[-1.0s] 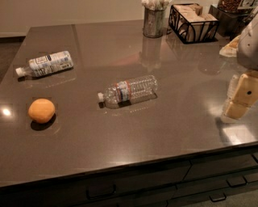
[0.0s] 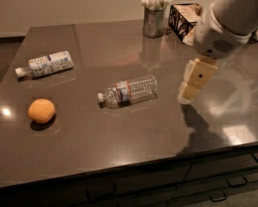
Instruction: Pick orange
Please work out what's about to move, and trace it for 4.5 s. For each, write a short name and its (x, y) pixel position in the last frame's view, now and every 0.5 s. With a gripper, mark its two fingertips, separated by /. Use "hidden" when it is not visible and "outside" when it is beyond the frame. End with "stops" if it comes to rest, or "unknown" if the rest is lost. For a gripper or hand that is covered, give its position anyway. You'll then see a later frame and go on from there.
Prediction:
orange: (42, 111) (42, 111) (42, 111) (42, 111) (42, 111) (42, 111) (42, 111) (41, 110) (40, 109) (39, 88)
robot gripper: (183, 101)/(186, 78) (144, 98)/(146, 77) (107, 107)/(109, 85) (80, 116)/(81, 93) (64, 123)/(65, 100) (50, 130)/(52, 106) (45, 131)/(47, 107) (42, 129)/(45, 107) (40, 123)/(43, 106) (41, 103)/(43, 86)

